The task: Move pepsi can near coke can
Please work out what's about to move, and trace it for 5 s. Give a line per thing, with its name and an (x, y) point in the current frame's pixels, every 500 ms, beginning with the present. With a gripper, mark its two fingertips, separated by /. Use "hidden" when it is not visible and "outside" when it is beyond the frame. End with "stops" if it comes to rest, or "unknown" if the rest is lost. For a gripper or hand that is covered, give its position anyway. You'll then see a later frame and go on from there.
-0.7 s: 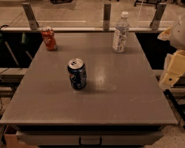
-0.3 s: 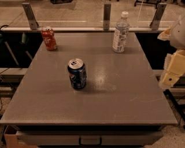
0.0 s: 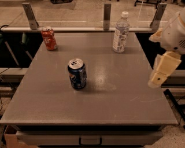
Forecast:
blue pepsi can: (77, 74) (77, 74) (77, 74) (77, 74) (80, 70) (84, 64) (88, 59) (87, 57) (82, 47) (76, 38) (71, 36)
robot gripper: (152, 84)/(150, 39) (123, 85)/(123, 45) (97, 90)/(96, 53) (84, 90)/(85, 58) (81, 83)/(83, 58) (83, 73)/(88, 54) (86, 63)/(92, 50) (84, 61)/(91, 48) (78, 51)/(86, 39) (72, 41)/(80, 30) (67, 39)/(74, 29)

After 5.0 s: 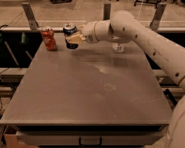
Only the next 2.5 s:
blue pepsi can: (71, 36) (68, 37) (64, 39) (62, 40) stops
robot gripper: (67, 39)/(74, 29) (64, 40)/(71, 30) (61, 42)/(68, 32) (56, 46)/(66, 32) (55, 50)/(72, 29) (57, 50)/(77, 28)

